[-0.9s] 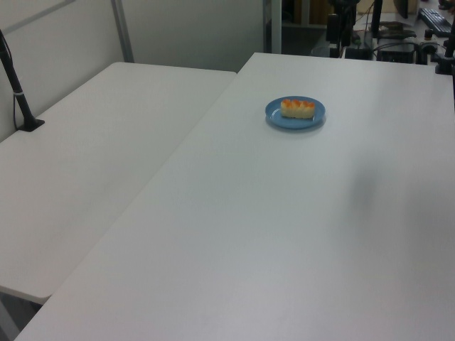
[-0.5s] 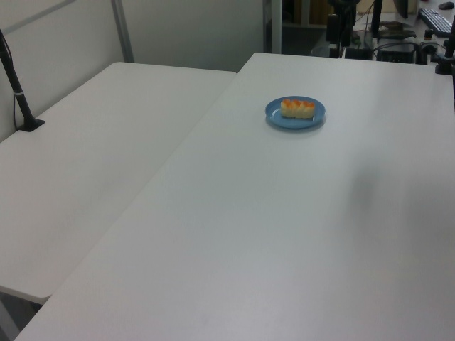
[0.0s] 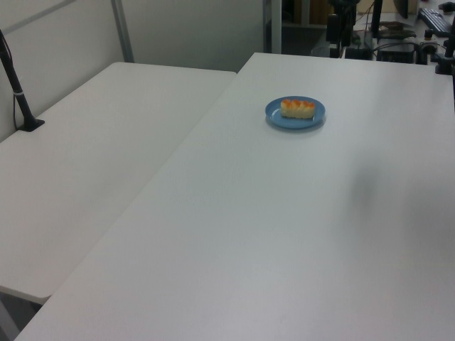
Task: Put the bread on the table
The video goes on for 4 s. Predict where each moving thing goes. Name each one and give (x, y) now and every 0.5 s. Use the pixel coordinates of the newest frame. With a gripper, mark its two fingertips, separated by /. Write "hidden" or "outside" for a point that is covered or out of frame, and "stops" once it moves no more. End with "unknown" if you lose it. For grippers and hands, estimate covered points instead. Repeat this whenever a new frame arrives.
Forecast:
toasted bread loaf: (298, 109) (298, 109) (298, 109) (298, 109) (298, 108) (289, 97) (277, 120) (271, 148) (269, 163)
gripper: (345, 47)/(335, 58) (346, 42)/(335, 53) (317, 56)/(306, 69) (309, 81)/(301, 96) (304, 98)/(298, 114) (291, 97)/(287, 104) (282, 105)/(279, 112) (270, 148)/(266, 158) (274, 141)/(266, 160)

